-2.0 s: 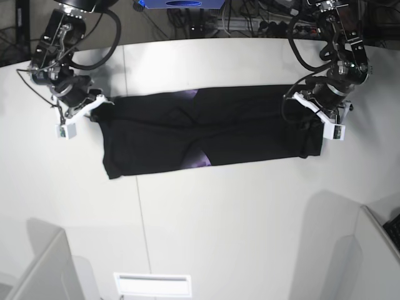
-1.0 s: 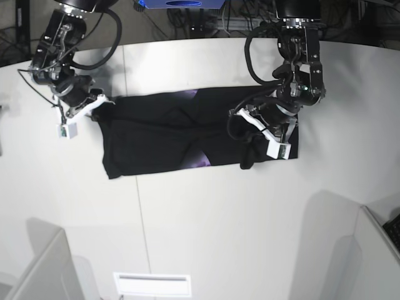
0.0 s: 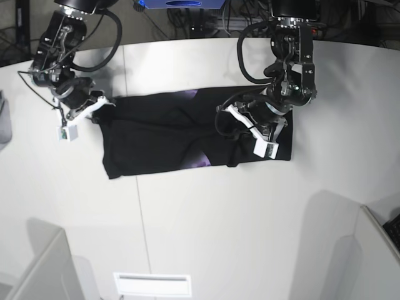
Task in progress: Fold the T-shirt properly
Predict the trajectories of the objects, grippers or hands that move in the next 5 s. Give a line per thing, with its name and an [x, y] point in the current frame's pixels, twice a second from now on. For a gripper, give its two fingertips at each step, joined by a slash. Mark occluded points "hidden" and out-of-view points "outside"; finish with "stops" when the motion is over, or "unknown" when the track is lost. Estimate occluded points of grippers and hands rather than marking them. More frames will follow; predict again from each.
black T-shirt with orange and purple print: [195, 130] [195, 130] [195, 130] [195, 130] [195, 130] [195, 130] [195, 130] [197, 130] [199, 131] [205, 132] [218, 132]
robot's left gripper: [228, 139]/[225, 138] [228, 139]/[225, 138] [221, 141]/[199, 136] [209, 162]/[186, 154] [348, 120]/[348, 120] [363, 92]/[363, 92] [356, 94]/[356, 94] [340, 101]/[339, 101] [310, 114]/[310, 114] [281, 125]/[281, 125] [283, 124]/[283, 124]
robot's right gripper: [102, 127]/[102, 127] [102, 127]/[102, 127] [102, 127]/[102, 127] [101, 128]/[101, 128] [104, 151]/[98, 150] [98, 158]/[80, 152] [118, 149]/[101, 145] [137, 142]/[123, 141] [124, 138]/[121, 138] [146, 152]/[143, 153] [183, 154]/[180, 155]

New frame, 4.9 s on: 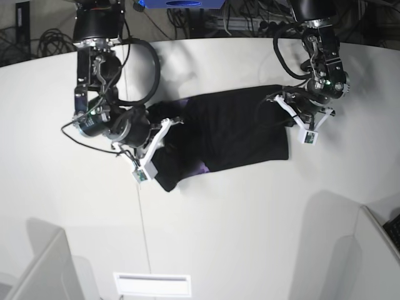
black T-shirt with orange and purple print: [216, 133] [227, 131] [236, 131] [238, 130] stops
robot's left gripper: [283, 124]/[283, 124] [283, 124]/[283, 124] [283, 124]/[283, 124] [283, 122]/[283, 121] [283, 120]/[283, 120] [285, 113]/[285, 113] [315, 98]/[315, 98] [346, 93]/[346, 93] stops
robot's right gripper: [175, 153]/[172, 154] [205, 149]/[202, 150] [235, 146]/[232, 147] [243, 137]/[240, 138] [248, 146]/[245, 147] [244, 138]/[242, 139] [245, 145]/[242, 145] [250, 139]/[247, 139] [250, 135]/[247, 136] [250, 135]/[247, 136] [255, 137]/[245, 140]

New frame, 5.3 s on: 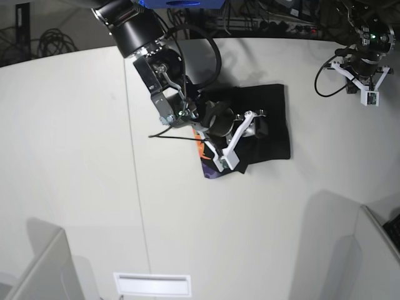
robot's left gripper: [348, 93]/[348, 93] [357, 90]/[357, 90] [365, 87]/[365, 87] [366, 87]/[366, 87] [366, 87]/[366, 87] [366, 87]/[366, 87] [365, 87]/[365, 87] [361, 97]/[361, 97] [345, 107]/[345, 107] [350, 119]/[328, 119] [313, 120]/[291, 123]
robot's right gripper: [264, 138]/[247, 141] [273, 140]/[256, 144] [306, 120]/[293, 129] [220, 163]/[220, 163] [240, 146]/[240, 146] [268, 151]/[268, 151] [263, 146]/[263, 146] [280, 106]/[280, 106] [255, 147]/[255, 147] [205, 153]/[205, 153] [204, 148]/[204, 148]

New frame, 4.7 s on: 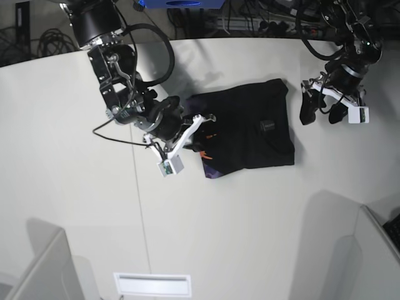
black T-shirt with orange and purple print: [242, 128] [242, 128] [242, 128] [242, 128] [239, 127] [233, 120] [228, 117] [223, 121] [216, 123] [208, 120] [201, 114]
robot's left gripper: [329, 123]/[304, 123] [301, 124]/[279, 126] [296, 129]/[276, 133] [282, 129]/[269, 133] [272, 129]/[269, 130] [262, 130]/[258, 129] [251, 140]/[247, 137] [238, 146]/[237, 142] [218, 154]/[217, 150] [199, 147]/[200, 142] [191, 143]/[192, 139]
robot's right gripper: [205, 153]/[205, 153] [205, 147]/[205, 147] [202, 146]/[202, 146] [201, 138]/[201, 138] [155, 134]/[155, 134] [119, 116]/[119, 116] [120, 111]/[120, 111] [121, 109]/[121, 109] [111, 105]/[111, 105] stops

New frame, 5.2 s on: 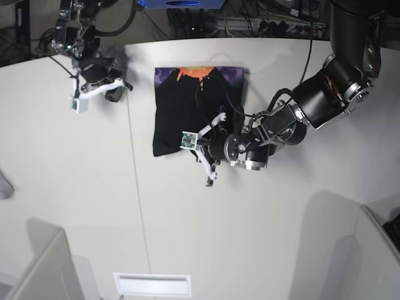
robot's left gripper: [190, 144]/[191, 139] [189, 146]/[190, 138] [181, 199]/[180, 162] [219, 206]/[219, 206] [271, 150]/[271, 150] [296, 93]/[295, 93] [298, 28]/[298, 28] [287, 14]/[287, 14] [289, 12]/[289, 12] [276, 7]/[276, 7] [264, 15]/[264, 15]
robot's right gripper: [113, 104]/[113, 104] [114, 102]/[114, 102] [113, 102]/[113, 102] [111, 111]/[111, 111] [91, 114]/[91, 114] [85, 70]/[85, 70] [88, 22]/[88, 22] outside outside outside [123, 7]/[123, 7]

